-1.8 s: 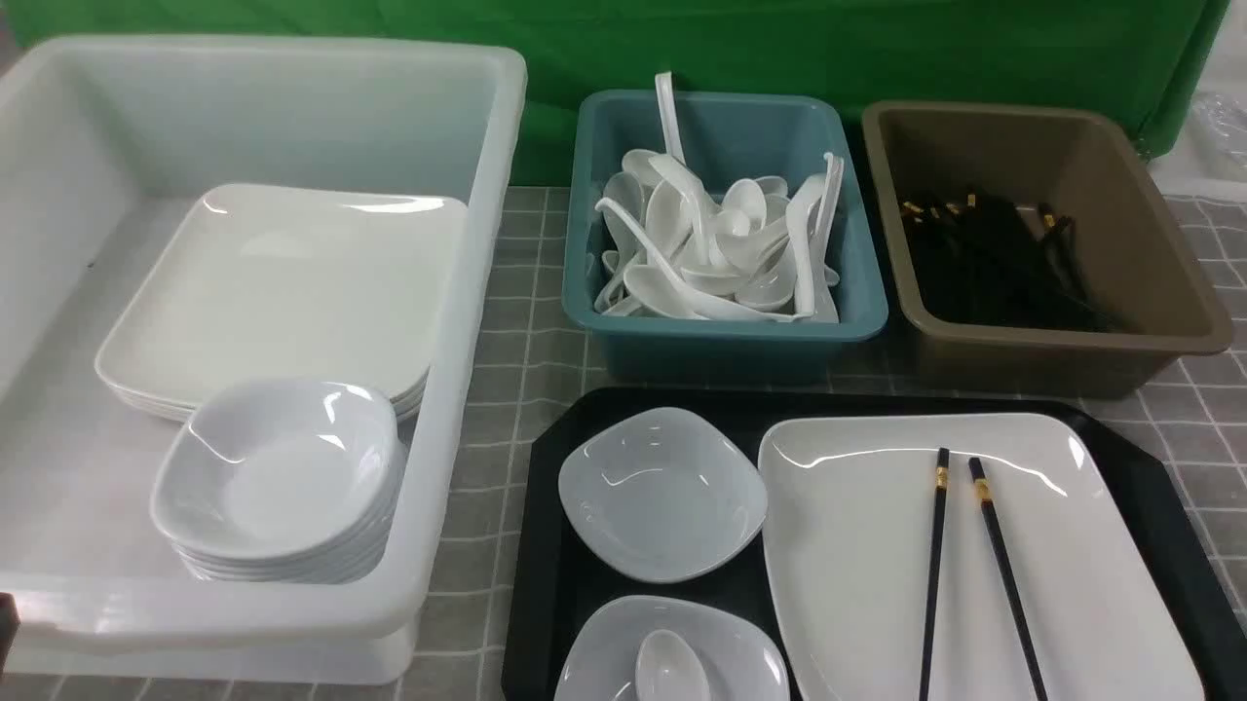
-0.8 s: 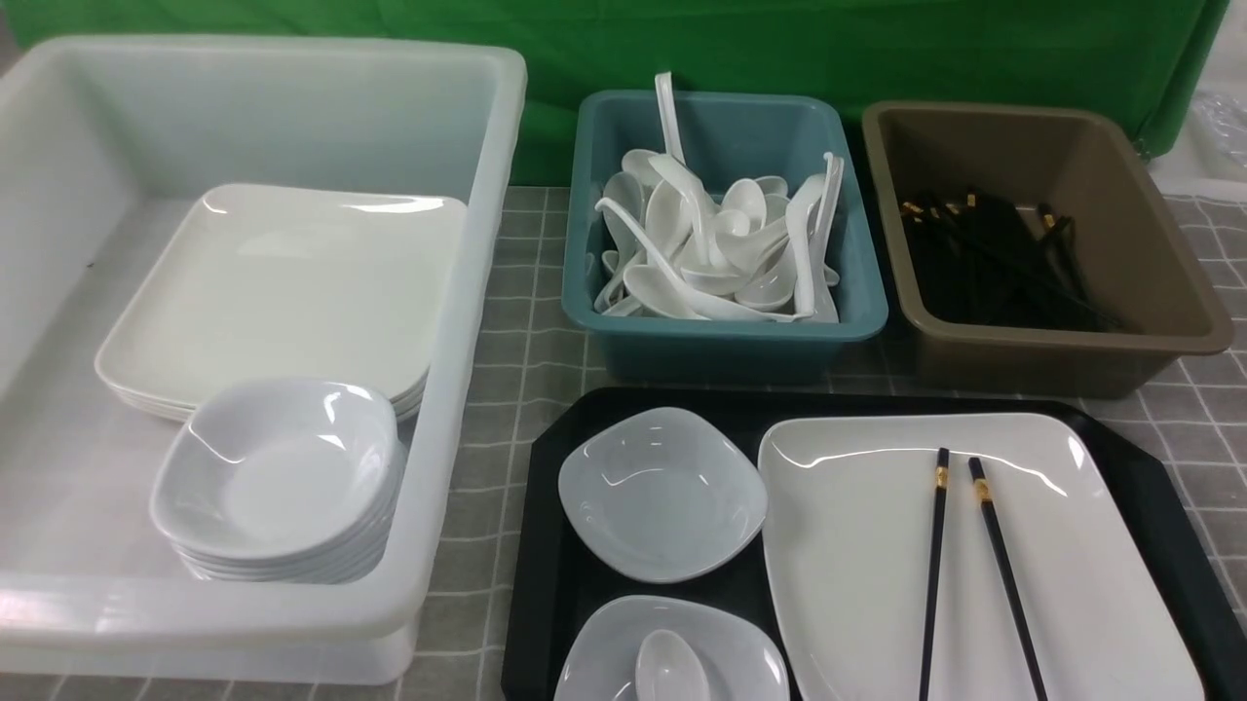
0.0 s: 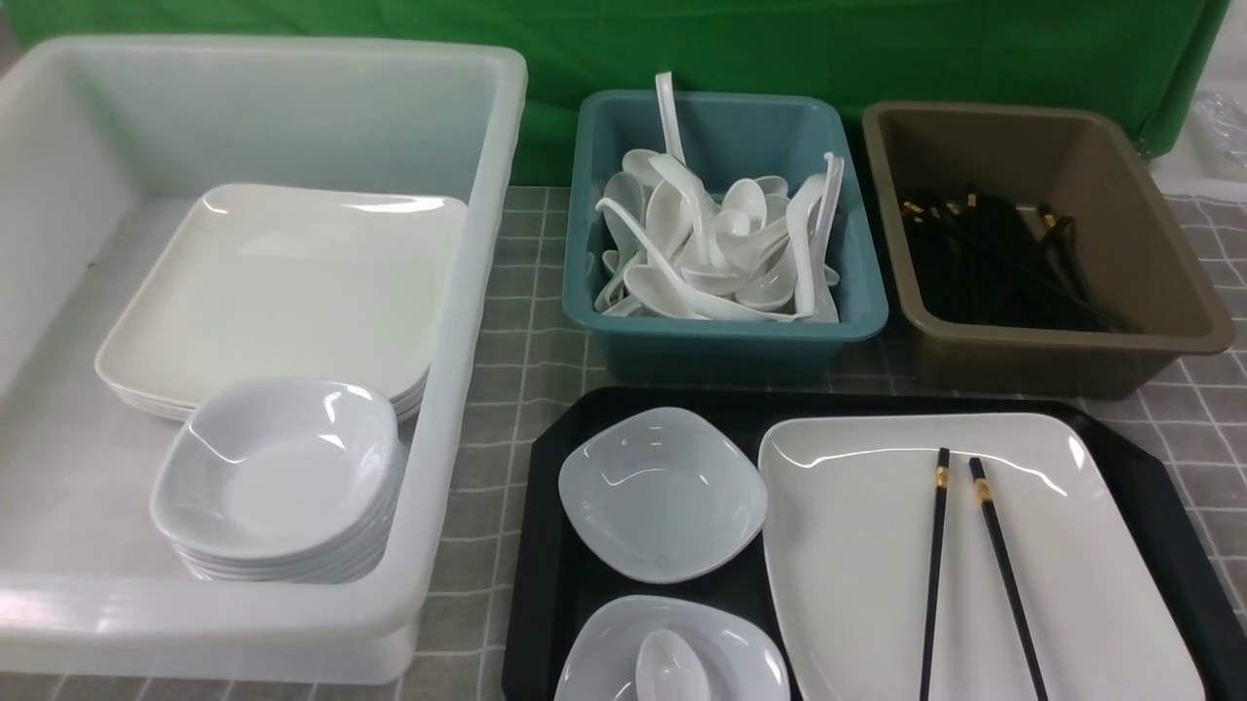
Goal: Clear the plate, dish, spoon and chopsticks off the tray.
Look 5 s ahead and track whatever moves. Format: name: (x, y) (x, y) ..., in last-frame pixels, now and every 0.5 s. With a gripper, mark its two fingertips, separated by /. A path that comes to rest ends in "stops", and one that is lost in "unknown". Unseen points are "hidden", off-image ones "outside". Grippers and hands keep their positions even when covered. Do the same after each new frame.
black chopstick with gold band: (933, 578) (933, 578) (933, 578) (933, 578) (933, 578) (933, 578) (965, 591) (1023, 429) (1034, 279) (1011, 218) (961, 234)
black chopstick with gold band: (1007, 580) (1007, 580) (1007, 580) (1007, 580) (1006, 582) (1004, 583) (996, 594) (1030, 432) (1044, 283) (1023, 222) (1005, 263)
robot's left gripper: outside (111, 248)/(114, 248) (593, 415)/(593, 415) (799, 475)/(800, 475) (812, 448)/(813, 448) (809, 453)/(809, 453) (809, 457)/(810, 457) (876, 356)/(877, 356) (948, 16)/(949, 16) (808, 248)/(808, 248) (703, 593)/(706, 595)
robot's right gripper: outside outside (1211, 435)/(1215, 434) (1016, 493)/(1092, 502) (917, 529)/(1019, 539) (911, 541)/(996, 549) (948, 563)/(969, 564) (978, 465)/(1000, 465) (1097, 32)/(1119, 37) (1033, 97)/(1084, 108) (1210, 127)/(1216, 127)

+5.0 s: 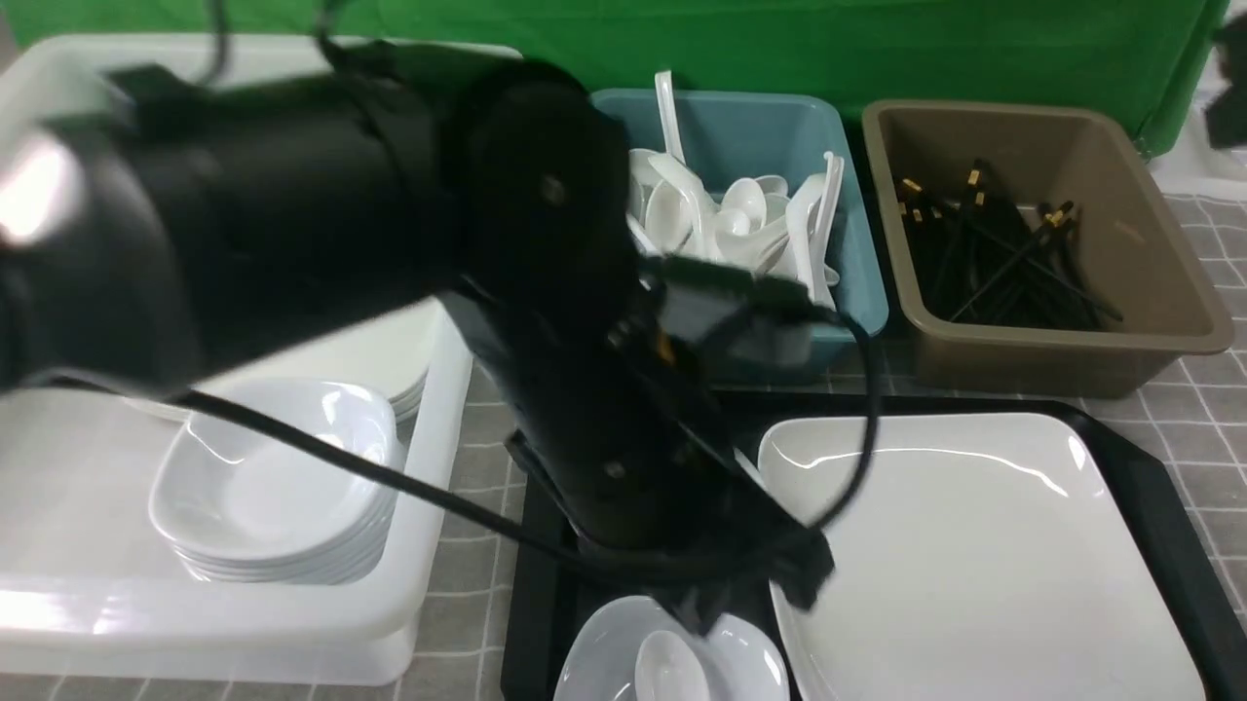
white soup spoon: (672, 676) hidden hidden (684, 595) (703, 198) (680, 146) (622, 175) (616, 160) stops
small white dish: (672, 666) (672, 666) (680, 667) (686, 668) (686, 668) (686, 668) (686, 668) (686, 668) (686, 668) (691, 648) (697, 629)
robot's left gripper: (703, 593)/(706, 595) outside outside (677, 609)/(702, 622) (729, 57)/(752, 60) (671, 106)/(698, 108) (592, 131)/(651, 141) (581, 434)/(582, 435) (628, 563)/(684, 607) (607, 615)/(656, 655) (622, 642)/(643, 659)
robot's right gripper: (1210, 127)/(1216, 127) outside outside outside (1141, 216)/(1151, 213) (968, 259)/(978, 251) (968, 261)/(978, 253) (970, 282)/(980, 275) (984, 378)/(992, 370) (991, 378)/(998, 370) (998, 378)/(1006, 370)

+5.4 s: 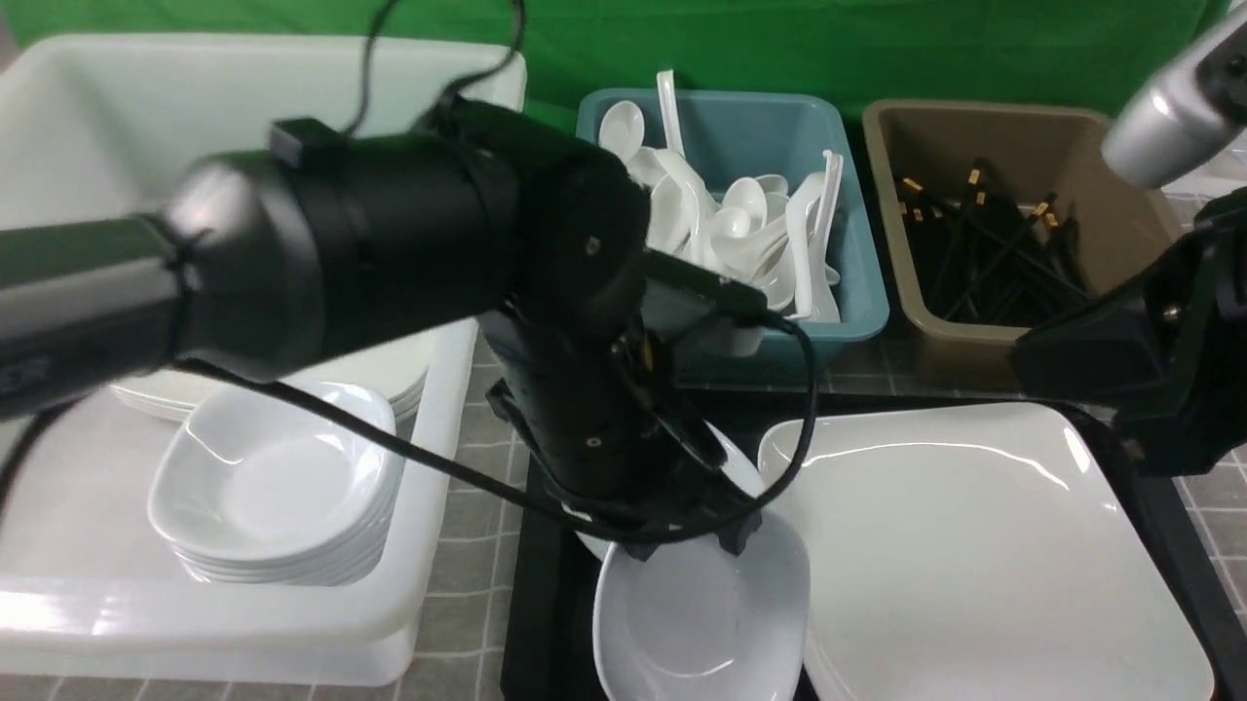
small white dish: (701, 613) (366, 257) (256, 382) (270, 448) (275, 460) stops
small white dish: (662, 495) (662, 495) (662, 495) (662, 495) (662, 495) (662, 495) (658, 487) (648, 427) (613, 262) (445, 353) (277, 444)
robot's left gripper: (646, 542)/(650, 545) (276, 229)/(282, 229) (155, 433)/(163, 428) outside/(77, 333) (486, 366)/(486, 366) (660, 557)/(687, 594) (648, 550)/(685, 614) (683, 530)/(692, 545) (642, 163)/(647, 167) (284, 361)/(290, 364) (288, 390)/(355, 425)
robot's right gripper: (1022, 369)/(1031, 360) (772, 405)/(774, 399) (495, 380)/(498, 374) (702, 326)/(705, 321) (1046, 327)/(1049, 325) (1175, 387)/(1179, 385) (1119, 401)/(1123, 398) (1053, 394)/(1056, 392) (1063, 207)/(1066, 205) (697, 302)/(700, 299) (685, 311)/(688, 309)

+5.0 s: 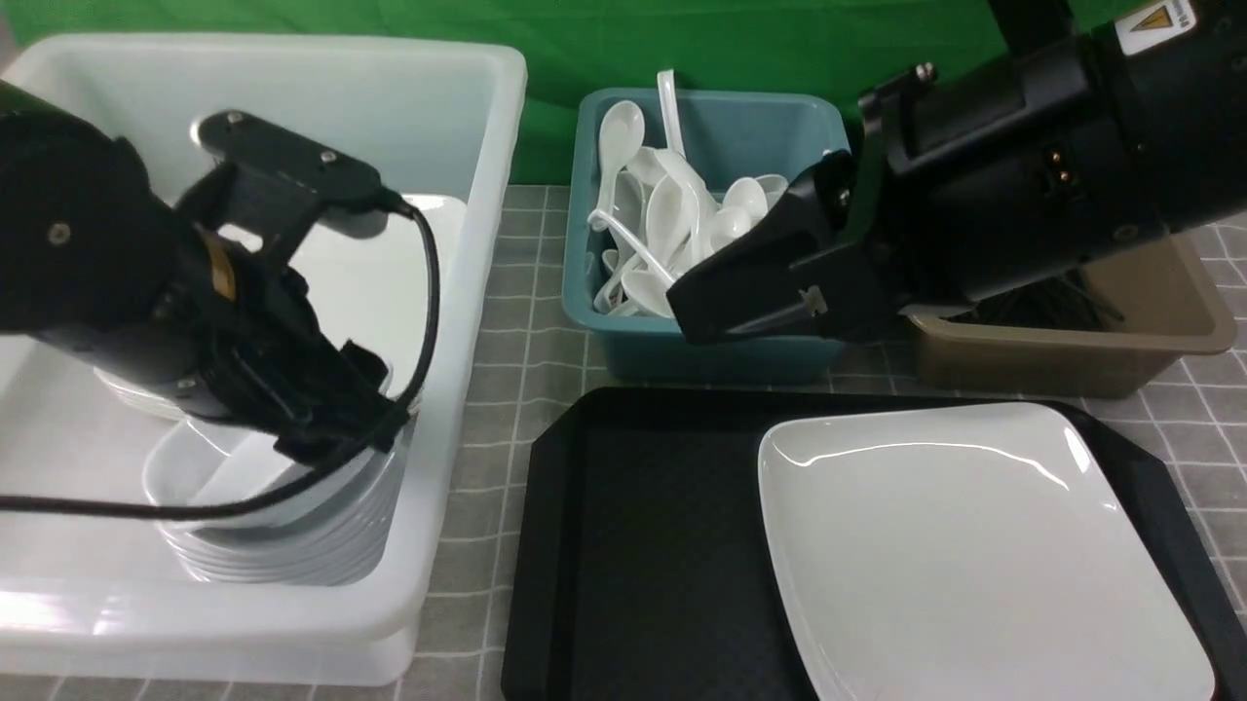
large white square plate: (976, 563) (976, 563) (976, 563) (976, 563) (976, 563) (976, 558) (907, 475) (753, 237) (412, 84) (255, 126) (284, 218)
robot's left gripper: (288, 390)/(355, 425) (292, 297)/(399, 329) (696, 378)/(697, 379) (739, 419)/(805, 435) (760, 446)/(826, 460) (792, 468)/(811, 471) (759, 298)/(764, 299) outside outside outside (101, 223)/(104, 219)
robot's right gripper: (685, 311)/(688, 309) (914, 205)/(918, 202) (1200, 351)/(1204, 350) (1215, 474)/(1219, 472) (1202, 444)/(1207, 442) (1197, 440)/(1203, 437) (1226, 310)/(1231, 307) (1139, 210)/(1143, 206) (865, 186)/(869, 182) (563, 94)/(567, 90) (505, 130)/(509, 127)

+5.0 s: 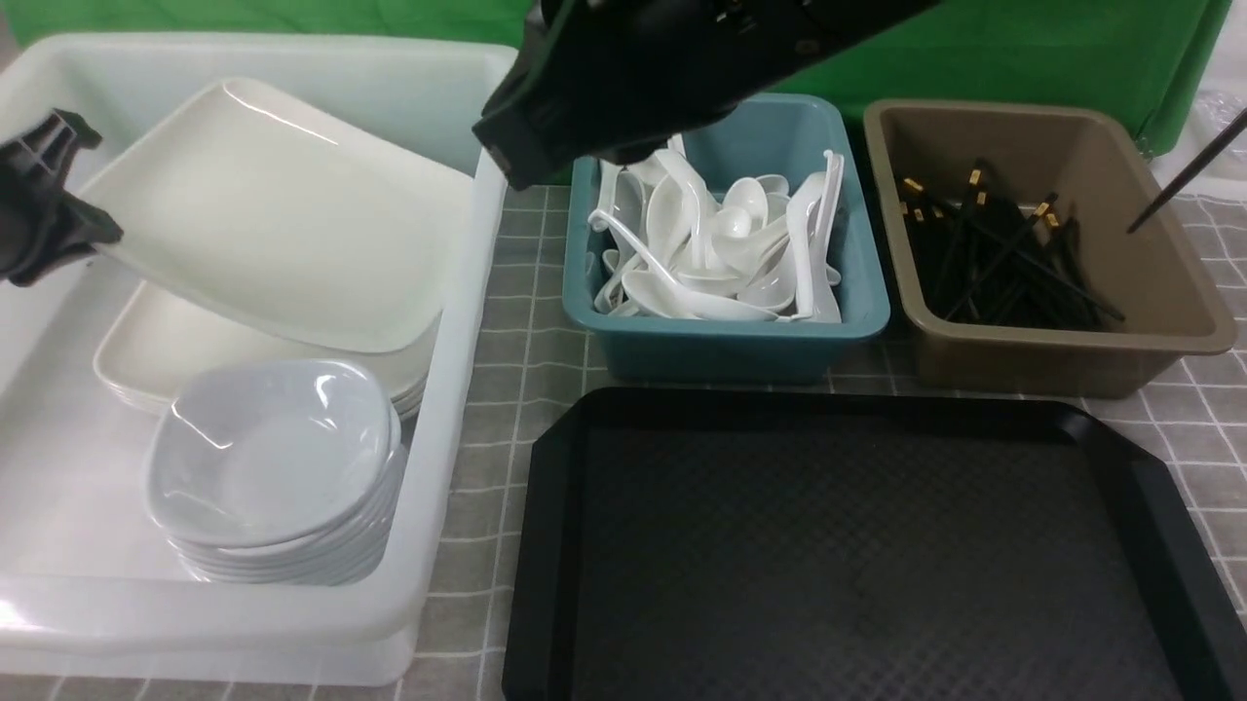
large white square plate: (284, 218) (281, 288) stops
robot's left gripper: (101, 223)/(104, 219) (35, 309)/(88, 277) (103, 197)/(115, 194) (264, 126)/(264, 127) (152, 444)/(153, 444) (158, 456)/(159, 457) (151, 451)/(152, 451) outside (8, 604)/(9, 604) stops
robot's right gripper: (505, 130)/(509, 127) (511, 146)/(516, 142) (531, 123)/(536, 120) outside outside outside outside outside outside outside outside

